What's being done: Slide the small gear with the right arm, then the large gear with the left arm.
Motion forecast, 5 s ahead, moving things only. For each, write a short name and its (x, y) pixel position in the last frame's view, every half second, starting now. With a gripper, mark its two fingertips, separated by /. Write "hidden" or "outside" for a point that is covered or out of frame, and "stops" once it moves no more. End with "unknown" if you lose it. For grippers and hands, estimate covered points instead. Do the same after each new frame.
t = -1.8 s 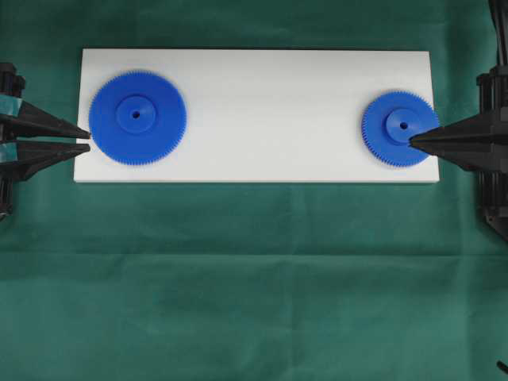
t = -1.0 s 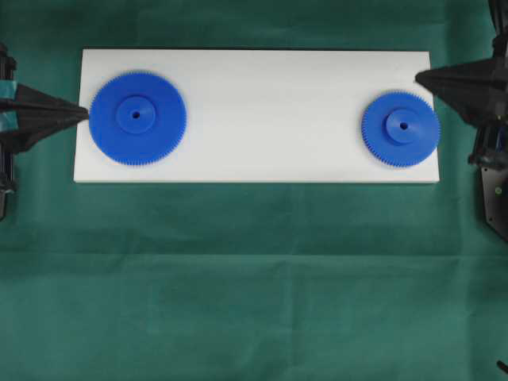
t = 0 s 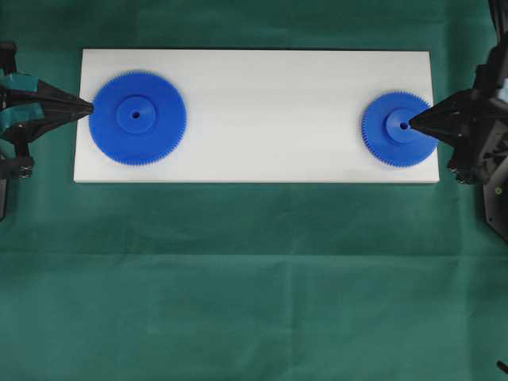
small blue gear: (401, 129) (401, 129) (401, 129) (399, 128) (395, 128) (319, 124) (243, 120) (208, 120) (203, 121) (231, 122) (294, 125)
large blue gear: (137, 118) (137, 118) (137, 118) (137, 118) (137, 118) (134, 119) (131, 119) (123, 120) (118, 121) stops
robot's left gripper: (90, 103)/(90, 103) (91, 103)/(91, 103) (91, 105)/(91, 105) (91, 106)/(91, 106) (91, 108)/(91, 108) (91, 109)/(91, 109) (91, 110)/(91, 110) (91, 111)/(91, 111) (90, 115)/(90, 115) (89, 117)/(89, 117) (89, 120)/(89, 120)
robot's right gripper: (412, 135)/(421, 113) (405, 135)/(417, 116) (403, 131)/(416, 113) (399, 134)/(411, 116) (397, 134)/(410, 117) (333, 120)/(345, 103) (237, 123)/(247, 102) (202, 131)/(211, 109) (202, 131)/(211, 109) (203, 131)/(212, 109) (266, 131)/(276, 110)

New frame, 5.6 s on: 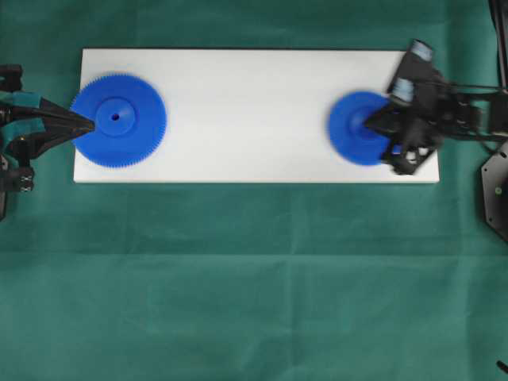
small blue gear: (367, 128) (406, 138) stops
robot's left gripper: (90, 120)/(90, 120) (93, 120)/(93, 120) (95, 124)/(95, 124) (96, 124)/(96, 124) (96, 125)/(96, 125) (96, 125)/(96, 125) (93, 101)/(93, 101) (105, 112)/(105, 112) (119, 109)/(119, 109) stops
robot's right gripper: (372, 139)/(384, 120) (407, 138)/(419, 120) (407, 140)/(419, 122) (403, 129)/(415, 110) (409, 110)/(419, 90) (412, 112)/(421, 91) (415, 113)/(423, 92) (416, 114)/(424, 94) (416, 117)/(425, 96) stops

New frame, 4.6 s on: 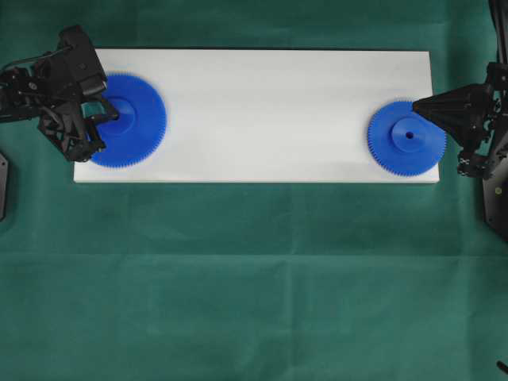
small blue gear: (406, 138) (406, 138) (406, 138) (406, 138) (406, 138) (409, 139) (415, 141) (420, 142) stops
large blue gear: (118, 121) (124, 117) (122, 117) (154, 117) (240, 116) (313, 117) (326, 120) (331, 124) (291, 128) (206, 119) (164, 120)
robot's left gripper: (120, 106)/(120, 106) (122, 107)/(122, 107) (117, 111)/(117, 111) (139, 116)/(139, 116) (257, 108)/(257, 108) (323, 117)/(323, 117) (344, 121)/(344, 121) (342, 123)/(342, 123) (296, 127)/(296, 127) (196, 116)/(196, 116) (157, 118)/(157, 118)

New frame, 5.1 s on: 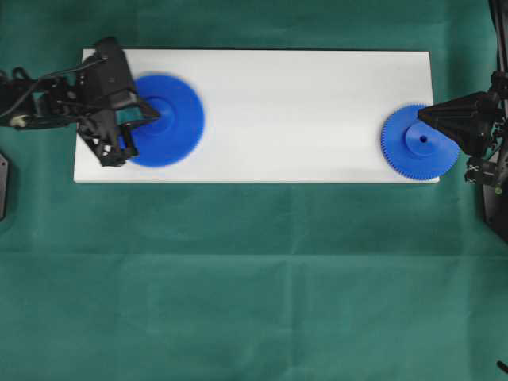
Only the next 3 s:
large blue gear: (156, 121) (124, 129) stops
robot's left gripper: (149, 118)/(149, 118) (115, 124)/(115, 124) (119, 122)/(119, 122) (132, 124)/(132, 124) (131, 112)/(131, 112) (118, 110)/(118, 110) (117, 114)/(117, 114)

